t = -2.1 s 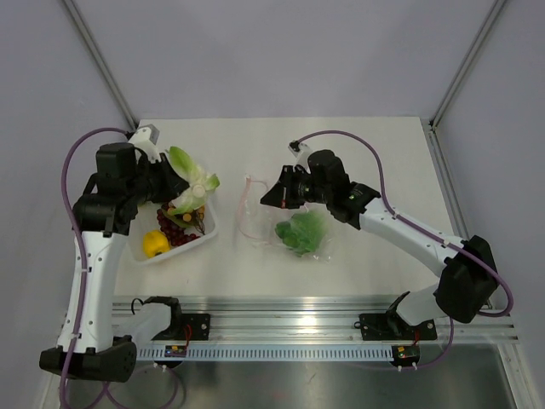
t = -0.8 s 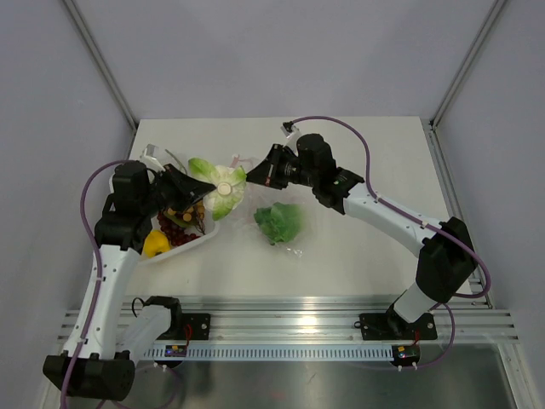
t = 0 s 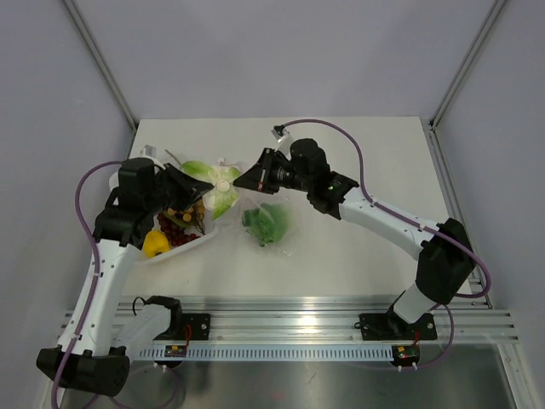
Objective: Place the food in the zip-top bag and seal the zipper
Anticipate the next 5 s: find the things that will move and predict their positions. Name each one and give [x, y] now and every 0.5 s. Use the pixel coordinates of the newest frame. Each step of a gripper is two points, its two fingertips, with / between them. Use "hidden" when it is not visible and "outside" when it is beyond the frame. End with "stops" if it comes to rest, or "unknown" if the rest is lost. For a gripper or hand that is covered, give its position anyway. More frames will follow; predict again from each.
white cauliflower with green leaves: [214, 187] [220, 195] [223, 197] [228, 202] [237, 220] [256, 218] [264, 220] [267, 224] [276, 195] [287, 191] [305, 193]
green lettuce: [267, 223] [265, 226] [263, 227] [265, 225] [259, 247] [266, 249] [276, 252] [282, 256] [287, 225] [294, 207] [321, 216]
clear zip-top bag with pink zipper: [258, 209] [255, 213] [254, 214] [254, 214] [253, 232] [263, 230] [271, 232] [275, 235] [281, 199] [292, 186] [309, 183]
robot's left gripper: [209, 188]/[210, 186] [221, 196]/[223, 194] [227, 194]/[228, 192] [228, 194]/[232, 191] [230, 203]/[248, 196] [233, 201]/[237, 200] [216, 188]/[238, 184] [227, 208]/[238, 206] [246, 189]/[246, 189] [273, 193]/[273, 193] [276, 162]/[276, 162]
robot's right gripper: [235, 183]/[235, 183] [226, 193]/[226, 193] [222, 197]/[222, 197] [227, 197]/[227, 197] [234, 192]/[234, 192] [243, 187]/[243, 187] [247, 192]/[247, 192] [251, 196]/[251, 196] [304, 168]/[304, 168] [317, 187]/[317, 187] [331, 153]/[331, 153]

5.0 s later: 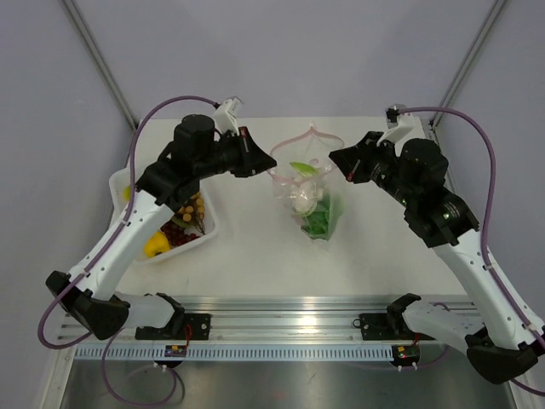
white cauliflower with green leaves: [305, 192] [309, 209] [293, 219] [285, 224] [284, 228] [284, 231] [284, 231] [284, 233] [284, 232] stops
green lettuce: [321, 215] [327, 232] [321, 235] [317, 234] [317, 235] [318, 235] [318, 235] [318, 235] [318, 235] [318, 235] [313, 233]
clear zip-top bag with pink zipper: [308, 181] [315, 204] [301, 216] [291, 221] [289, 224] [289, 226] [289, 226] [289, 227] [289, 226] [289, 226] [286, 223]
bunch of tan longan fruit: [186, 204] [186, 204] [186, 204] [186, 204] [186, 204] [186, 204] [186, 204] [186, 204] [186, 204] [184, 203] [175, 176]
robot's left gripper: [276, 162]/[276, 162] [283, 190]/[283, 190] [253, 187]/[267, 188] [164, 174]/[182, 166] [158, 201]/[175, 189] [158, 223]/[170, 214] [163, 222]/[174, 212] [167, 190]/[179, 182] [169, 193]/[179, 186] [175, 190]/[175, 190] [159, 157]/[160, 157]
robot's right gripper: [331, 153]/[331, 153] [327, 180]/[327, 180] [289, 187]/[289, 187] [271, 198]/[271, 198] [269, 202]/[269, 202] [272, 204]/[272, 204] [271, 205]/[271, 205] [270, 207]/[270, 207] [270, 204]/[270, 204] [270, 204]/[270, 204] [268, 199]/[268, 199]

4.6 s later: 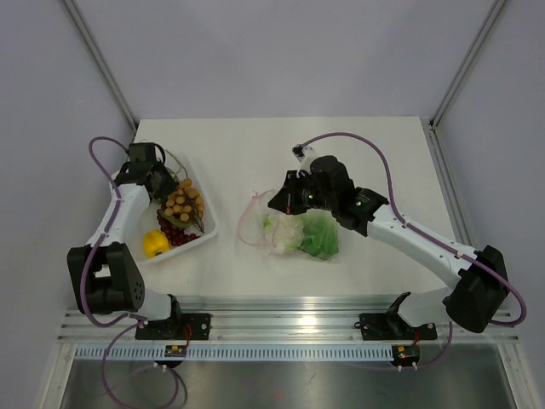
white cauliflower with green leaves: [284, 232] [279, 228] [271, 227] stops
green lettuce: [318, 235] [312, 233] [304, 233] stops
clear zip-top bag with pink zipper: [289, 226] [284, 222] [277, 222] stops
bunch of tan longan fruit: [184, 203] [171, 166] [175, 179] [182, 199] [187, 209] [187, 210] [187, 206] [187, 214] stops
robot's left gripper: [174, 189]/[174, 189] [159, 152]/[160, 151] [163, 151]/[163, 151] [154, 183]/[178, 166] [174, 216]/[189, 209] [183, 229]/[189, 226] [181, 218]/[181, 218] [173, 193]/[173, 193] [168, 174]/[171, 172] [158, 173]/[171, 165] [171, 202]/[185, 194]
robot's right gripper: [270, 204]/[270, 204] [265, 195]/[265, 195] [252, 191]/[252, 191] [254, 195]/[254, 195] stops

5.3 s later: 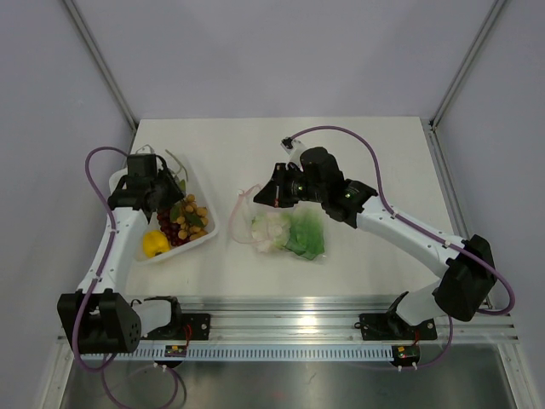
white cauliflower with green leaves: [272, 231] [271, 232] [270, 230] [270, 227] [270, 227] [269, 228] [267, 230] [263, 233] [257, 234] [252, 236] [253, 238]
green lettuce: [305, 234] [305, 234] [304, 234] [303, 232] [301, 233] [295, 235] [289, 239] [283, 244] [277, 245] stops
clear zip-top bag with pink zipper: [278, 224] [278, 225] [277, 223] [276, 220] [274, 221] [270, 223] [266, 226] [262, 229] [257, 229] stops
bunch of tan longan fruit: [189, 217] [178, 187] [196, 185] [229, 204] [237, 211] [236, 211] [235, 212] [235, 214] [234, 215] [234, 218] [236, 221]
robot's left gripper: [178, 197]/[183, 194] [158, 164]/[158, 164] [175, 163]/[175, 163] [201, 175]/[201, 175] [216, 191]/[216, 191] [219, 180]/[219, 180] [215, 171]/[215, 171] [217, 164]/[217, 164] [229, 189]/[229, 189] [230, 181]/[230, 181] [236, 188]/[236, 188]
robot's right gripper: [255, 199]/[255, 199] [255, 200]/[255, 200] [253, 194]/[253, 194] [253, 190]/[253, 190] [250, 190]/[250, 190] [246, 196]/[246, 196] [240, 197]/[240, 197] [235, 196]/[235, 196] [233, 196]/[233, 196] [229, 191]/[229, 191] [231, 195]/[231, 195]

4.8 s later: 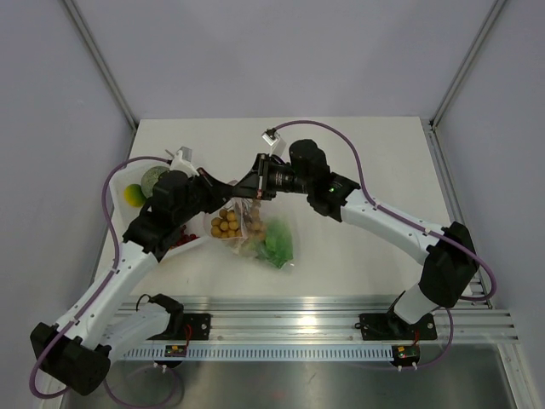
white cauliflower with green leaves: [251, 239] [255, 237] [256, 238] [258, 239] [260, 239] [268, 218] [282, 203] [284, 229] [280, 223] [280, 222] [281, 218]
green lettuce: [276, 243] [277, 246] [281, 246] [286, 245] [289, 245] [290, 224] [305, 205] [313, 225] [301, 230] stops
clear zip-top bag with pink zipper: [253, 228] [255, 230] [259, 232] [262, 231] [266, 231] [273, 195] [288, 182] [294, 207] [289, 202] stops
bunch of tan longan fruit: [237, 222] [236, 221] [240, 224] [244, 226] [248, 227] [270, 190] [284, 178] [292, 204] [290, 198] [290, 198] [290, 193]
robot's left gripper: [237, 189]/[237, 189] [231, 191]/[243, 187] [234, 193]/[234, 193] [210, 210]/[224, 208] [226, 223]/[226, 223] [250, 181]/[250, 181] [259, 170]/[259, 170] [271, 206]/[271, 206] [271, 191]/[271, 191] [271, 191]/[271, 191] [263, 185]/[279, 180]
robot's right gripper: [229, 193]/[229, 193] [238, 199]/[238, 199] [244, 202]/[244, 202] [246, 203]/[246, 203] [254, 201]/[254, 201] [292, 167]/[292, 167] [304, 141]/[304, 141] [302, 170]/[309, 169] [303, 193]/[319, 191] [298, 207]/[306, 206] [306, 199]/[306, 199]

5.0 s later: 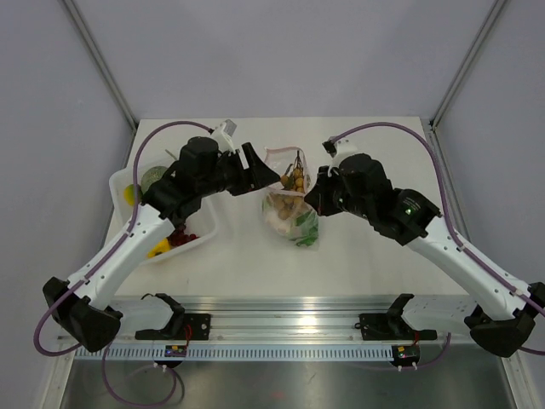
white cauliflower with green leaves: [281, 217] [290, 224] [290, 217] [291, 220] [297, 224] [299, 217] [296, 223] [302, 229] [306, 233] stops
green lettuce: [304, 227] [314, 237] [314, 230] [313, 222] [318, 223] [320, 225] [316, 225] [325, 231] [335, 239] [338, 244] [336, 246]
clear zip-top bag with pink zipper: [290, 198] [299, 205] [301, 196] [302, 198] [306, 201] [306, 193] [298, 198] [300, 205] [307, 209] [310, 213] [308, 214]
bunch of tan longan fruit: [290, 193] [296, 196] [302, 188] [307, 194] [310, 196] [310, 185] [295, 191] [291, 195] [299, 198] [303, 201] [303, 201]
robot's left gripper: [263, 182]/[280, 177] [273, 180]/[284, 180] [280, 173]/[280, 173] [283, 160]/[283, 160] [288, 161]/[288, 161] [285, 186]/[285, 186] [252, 174]/[275, 177] [233, 171]/[255, 181] [234, 178]/[254, 196] [251, 176]/[256, 189] [261, 177]/[262, 186]
robot's right gripper: [307, 197]/[307, 197] [308, 197]/[308, 197] [318, 197]/[318, 197] [329, 173]/[329, 173] [335, 154]/[335, 154] [330, 186]/[330, 186] [325, 178]/[325, 178] [323, 182]/[323, 182] [325, 182]/[325, 182] [324, 187]/[324, 187] [322, 190]/[322, 190]

